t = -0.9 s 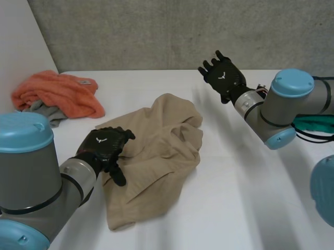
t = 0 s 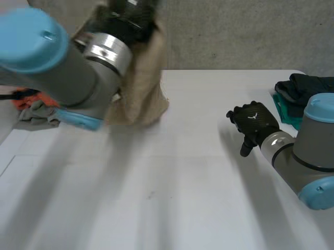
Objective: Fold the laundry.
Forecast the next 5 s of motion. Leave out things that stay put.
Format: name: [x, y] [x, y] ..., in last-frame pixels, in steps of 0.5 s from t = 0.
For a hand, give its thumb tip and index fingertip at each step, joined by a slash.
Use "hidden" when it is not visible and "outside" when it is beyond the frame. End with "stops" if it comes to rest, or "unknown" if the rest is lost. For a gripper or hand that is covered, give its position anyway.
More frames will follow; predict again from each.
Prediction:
khaki shorts: [130, 74] [157, 101] [184, 128] [188, 133] [199, 108] [170, 58] [169, 89] [168, 120] [168, 131] [171, 131] [185, 144]
left robot hand: [146, 37]/[154, 25] [142, 107]/[153, 79] [138, 177]/[151, 134] [139, 178]/[151, 131] [159, 169]/[168, 139] outside outside [97, 145]/[111, 119] [118, 203]/[133, 173] [111, 180]/[127, 152] [101, 186]/[122, 157]
right robot hand: [244, 154]/[228, 115] [222, 149]/[208, 122] [201, 143]/[188, 128] [195, 134]/[189, 127] [252, 64]/[242, 53] outside outside [250, 164]/[231, 138] [243, 169]/[226, 147] [239, 163]/[227, 149] [255, 176]/[241, 164]

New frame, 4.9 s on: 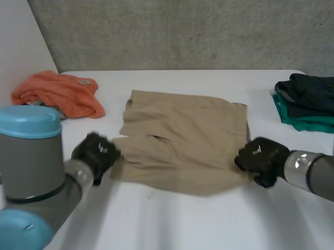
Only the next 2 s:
khaki shorts: [183, 143] [196, 151] [199, 146] [199, 153] [202, 132]
left robot hand: [98, 183]/[119, 156] [113, 197]/[135, 160] [129, 186]/[145, 159] [121, 190]/[137, 166] [132, 112]/[140, 97]
right robot hand: [256, 179]/[241, 167] [253, 166]/[242, 154] [255, 157]/[248, 145] [270, 180]/[256, 166] [261, 121]/[256, 108]

